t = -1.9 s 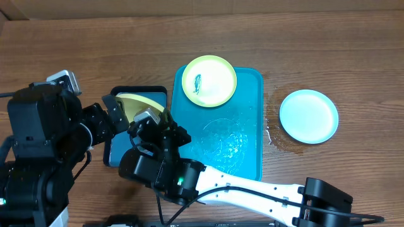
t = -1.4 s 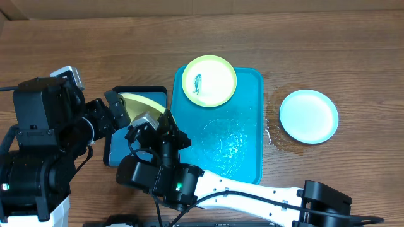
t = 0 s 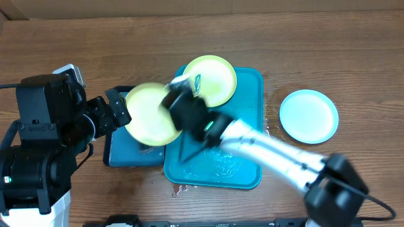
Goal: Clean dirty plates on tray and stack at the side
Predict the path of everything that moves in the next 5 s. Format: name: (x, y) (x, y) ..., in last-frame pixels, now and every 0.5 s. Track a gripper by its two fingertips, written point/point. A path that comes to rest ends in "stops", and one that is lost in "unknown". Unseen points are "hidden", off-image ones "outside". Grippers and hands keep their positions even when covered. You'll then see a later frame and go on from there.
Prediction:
yellow-green plate: (155, 114) (274, 70) (307, 109) (309, 116) stops
yellow-green plate: (209, 81) (209, 81) (209, 81) (209, 81) (210, 81) (219, 93) (217, 116) (213, 126) stops
dark green sponge: (145, 137) (145, 137) (145, 137) (145, 137) (145, 137) (145, 137) (145, 137) (145, 137) (145, 139) (147, 131) (149, 117)
robot's left gripper: (85, 115)/(124, 99) (85, 115)/(124, 99) (85, 115)/(124, 99) (85, 115)/(124, 99) (85, 115)/(124, 99) (85, 115)/(124, 99) (88, 123)/(127, 109) (101, 124)/(134, 112) (132, 138)/(149, 132) (145, 142)/(145, 142) (133, 109)/(133, 109)
robot's right gripper: (184, 104)/(184, 104) (308, 89)/(308, 89) (325, 130)/(332, 139) (262, 85)/(274, 87) (224, 81)/(242, 79) (243, 91)/(243, 91) (249, 115)/(249, 115) (240, 122)/(248, 124) (248, 125)/(257, 124) (244, 126)/(253, 125) (239, 127)/(243, 126)

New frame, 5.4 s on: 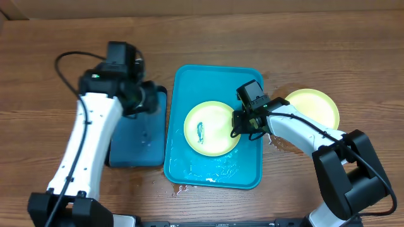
yellow-green plate: (212, 129) (212, 129) (213, 129) (214, 131) (213, 131) (211, 130) (212, 130) (212, 130) (212, 130) (192, 125) (159, 116)
dark green sponge: (150, 106) (172, 119) (194, 132) (221, 137) (194, 136) (205, 125) (205, 131) (178, 126) (145, 116) (137, 138) (139, 140)
robot's left gripper: (152, 102)/(152, 102) (208, 126)/(208, 126) (192, 130)/(192, 130) (229, 142)/(229, 142) (192, 141)/(193, 141) (200, 120)/(201, 120) (221, 136)/(222, 136) (184, 132)/(184, 132) (131, 116)/(131, 116) (129, 145)/(147, 137) (88, 113)/(123, 94)
robot's right gripper: (240, 126)/(240, 126) (240, 127)/(240, 127) (240, 127)/(240, 127) (241, 128)/(241, 128) (241, 128)/(241, 128) (239, 129)/(239, 129) (240, 129)/(240, 129) (240, 129)/(240, 129) (240, 129)/(240, 129) (243, 131)/(243, 131) (202, 96)/(203, 96)

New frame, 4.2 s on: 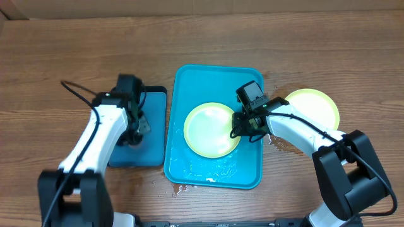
yellow-green plate: (212, 130) (179, 121) (146, 112) (136, 110) (138, 111) (140, 111) (142, 107) (164, 87) (238, 74) (307, 98) (308, 115)
robot's left gripper: (133, 135)/(133, 135) (117, 131)/(141, 119) (76, 115)/(114, 94) (67, 125)/(108, 105) stops
robot's right gripper: (240, 129)/(240, 129) (240, 123)/(241, 123) (177, 98)/(177, 98) (168, 105)/(168, 105) (168, 111)/(168, 111) (169, 111)/(169, 111) (174, 101)/(174, 101) (185, 95)/(186, 95) (275, 66)/(275, 66) (336, 130)/(336, 131) (317, 113)/(329, 124)

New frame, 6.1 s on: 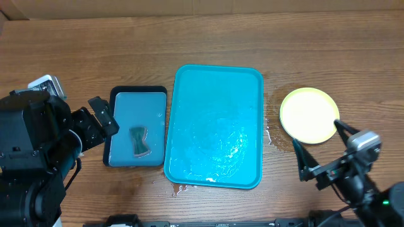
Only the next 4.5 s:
robot's left gripper: (67, 125)/(108, 105) (67, 125)/(108, 105) (67, 125)/(108, 105) (67, 125)/(108, 105) (67, 97)/(110, 87) (112, 128)/(146, 131) (124, 133)/(153, 134) stops
robot's right gripper: (295, 138)/(333, 120) (276, 140)/(308, 122) (272, 142)/(303, 125) stops

